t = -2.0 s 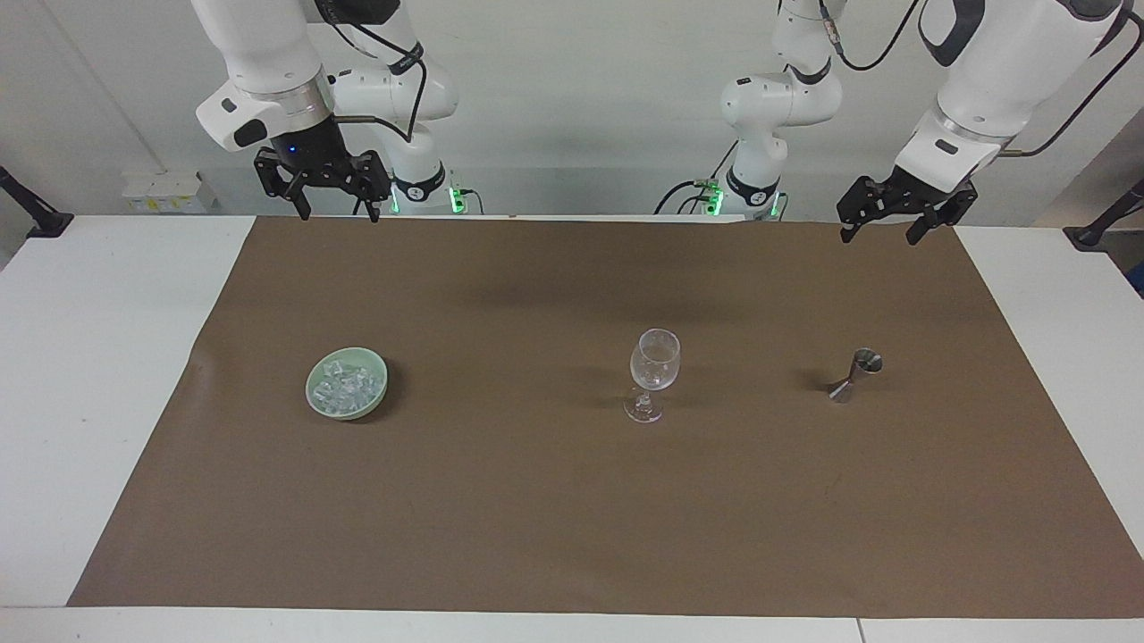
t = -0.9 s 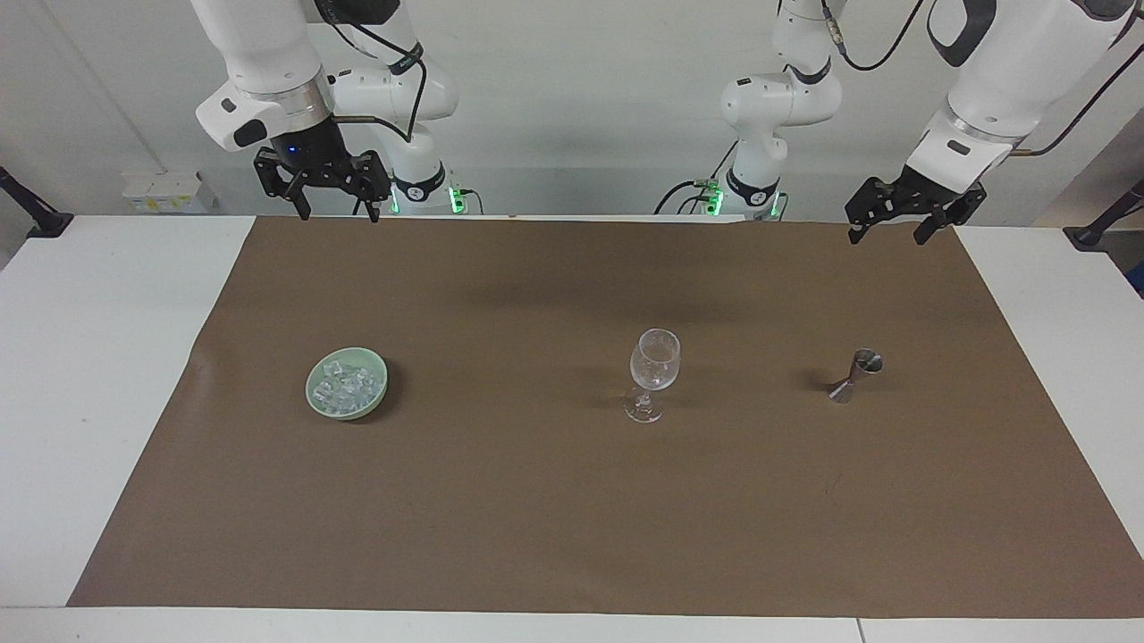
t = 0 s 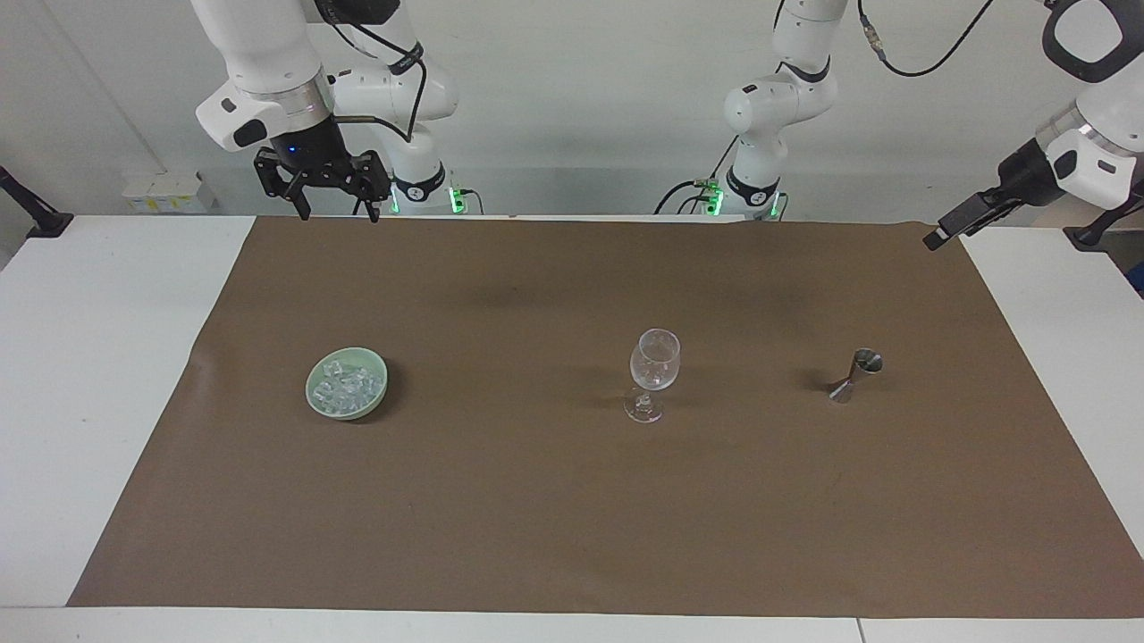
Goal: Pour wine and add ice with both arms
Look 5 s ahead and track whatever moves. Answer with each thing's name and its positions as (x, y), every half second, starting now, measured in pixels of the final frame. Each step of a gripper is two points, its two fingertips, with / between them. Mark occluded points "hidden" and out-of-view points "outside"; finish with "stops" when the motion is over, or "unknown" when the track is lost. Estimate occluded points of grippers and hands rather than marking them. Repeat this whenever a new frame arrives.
robot's left gripper: (932, 245)/(966, 232) (933, 295)/(949, 275) (919, 316)/(913, 285) (930, 356)/(909, 319) (921, 375)/(897, 334) (904, 394)/(881, 353) (892, 403)/(869, 361) (887, 407)/(865, 364) (884, 408)/(862, 366) (875, 410)/(855, 369) (869, 408)/(851, 371)

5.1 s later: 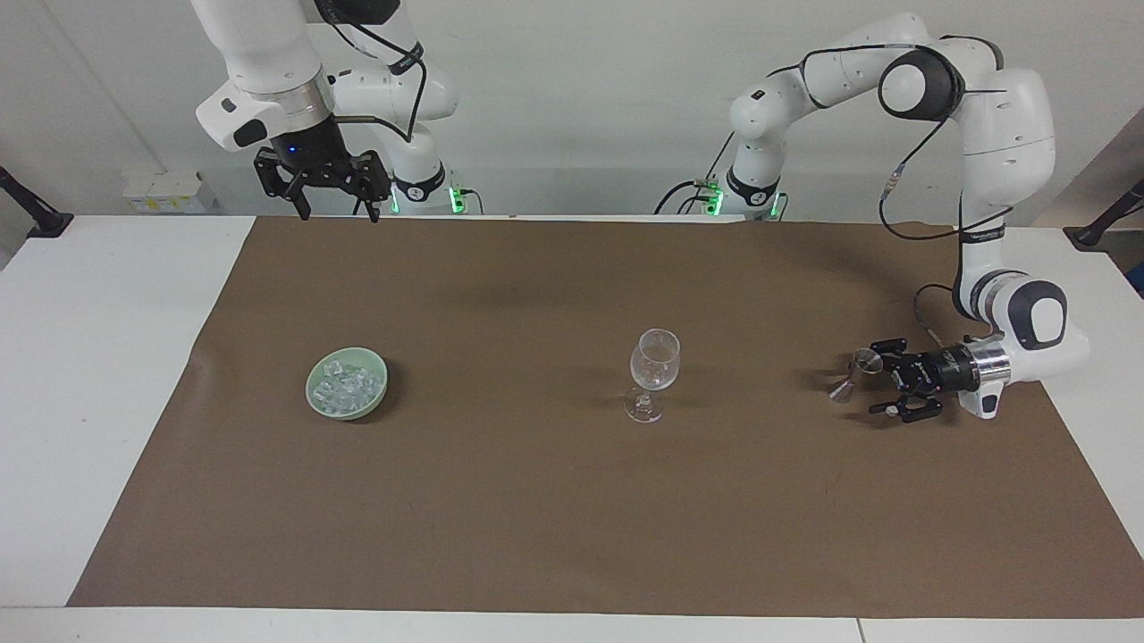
metal jigger: (854, 375) (854, 375) (854, 375) (854, 375) (854, 375) (855, 376) (858, 377) (863, 380) (849, 386) (835, 388) (805, 383)
robot's left gripper: (868, 408)/(850, 371) (862, 404)/(847, 369) (860, 401)/(847, 371) (857, 400)/(845, 372) (855, 397)/(846, 374) (851, 389)/(846, 379) (851, 388)/(847, 379) (861, 390)/(857, 380) (846, 399)/(841, 389) (825, 402)/(820, 391) (793, 397)/(789, 386)

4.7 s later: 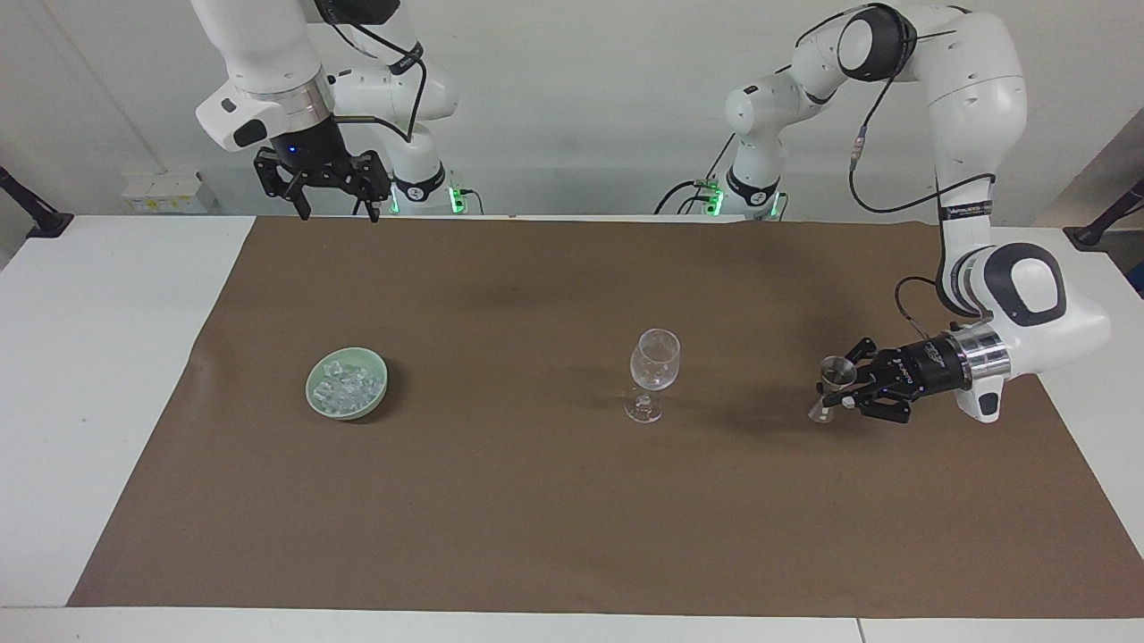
metal jigger: (829, 388) (785, 379) (750, 372) (741, 369) (734, 366) (725, 362) (717, 360) stops
robot's left gripper: (814, 400)/(809, 389) (779, 394)/(774, 384) (751, 387)/(746, 377) (739, 383)/(733, 374) (740, 381)/(735, 373) (726, 376)/(721, 369) (723, 374)/(718, 368) (709, 371)/(705, 365) stops

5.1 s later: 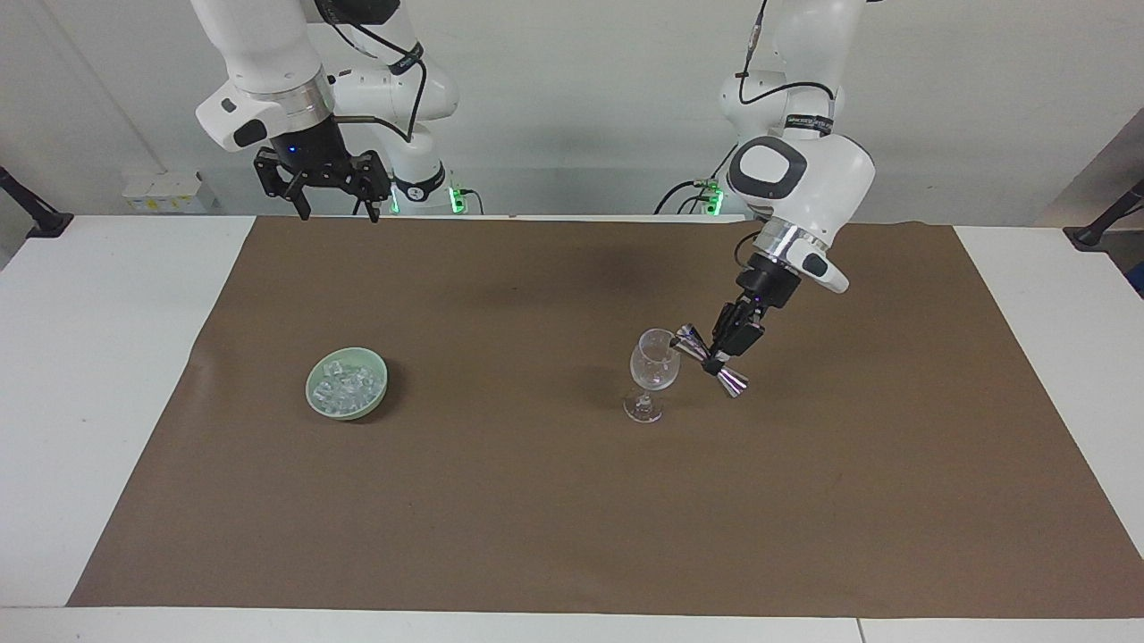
robot's left gripper: (714, 374)/(711, 370) (709, 372)/(707, 369) (705, 370)/(704, 368) (707, 370)/(707, 368) (704, 368)/(706, 368) (697, 365)/(700, 365) (694, 361)/(698, 363) (695, 361)/(700, 364) (695, 362)/(700, 364) (693, 362)/(697, 363) (712, 363)/(713, 362)

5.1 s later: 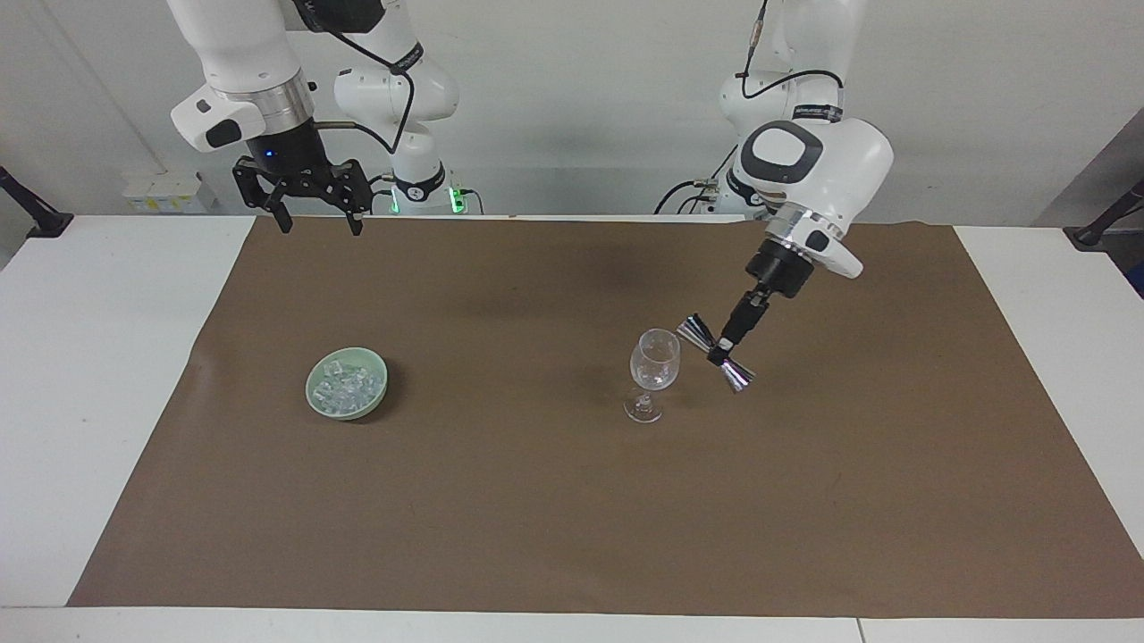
metal jigger: (715, 354) (816, 336) (847, 337) (871, 352) (869, 362) (863, 368) stops
clear ice cube: (343, 372) (343, 372) (343, 372) (343, 372) (343, 372) (343, 372) (343, 371) (337, 365) (339, 357) (412, 351) (556, 339)
robot's left gripper: (735, 363)/(735, 362) (816, 348)/(811, 344) (858, 353)/(851, 346) (871, 365)/(865, 357) (863, 379)/(857, 370) (863, 381)/(857, 372) (859, 382)/(854, 373) (860, 384)/(853, 371) (877, 396)/(854, 356) (894, 386)/(873, 344) (919, 377)/(900, 334)
robot's right gripper: (286, 234)/(351, 236) (268, 284)/(334, 283) (289, 343)/(349, 334) (299, 364)/(353, 351) (311, 383)/(355, 369) (322, 381)/(361, 368) (337, 378)/(350, 373) (328, 373)/(343, 368) (339, 366)/(355, 361) (437, 356)/(454, 352) (559, 350)/(575, 347)

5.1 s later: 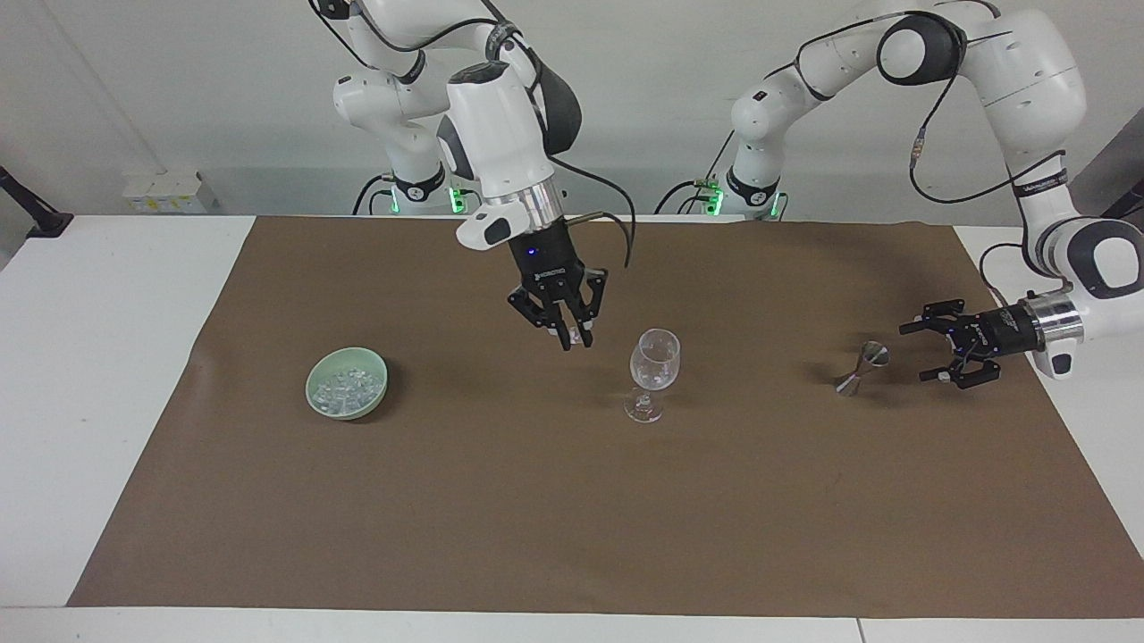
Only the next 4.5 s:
clear ice cube: (576, 338) (644, 331) (651, 345) (654, 348) (654, 349) (654, 359) (654, 377) stops
robot's left gripper: (923, 376)/(904, 333) (935, 364)/(925, 326) (922, 330)/(940, 303) (904, 294)/(947, 279) (879, 258)/(932, 247) (877, 237)/(931, 227) (867, 234)/(924, 226) stops
robot's right gripper: (572, 348)/(589, 345) (636, 339)/(652, 337) (647, 357)/(663, 354) (648, 357)/(664, 354) (648, 357)/(667, 353) (647, 357)/(669, 353) (574, 350)/(627, 345) (424, 278)/(483, 283) (338, 222)/(401, 231) (297, 225)/(360, 233)

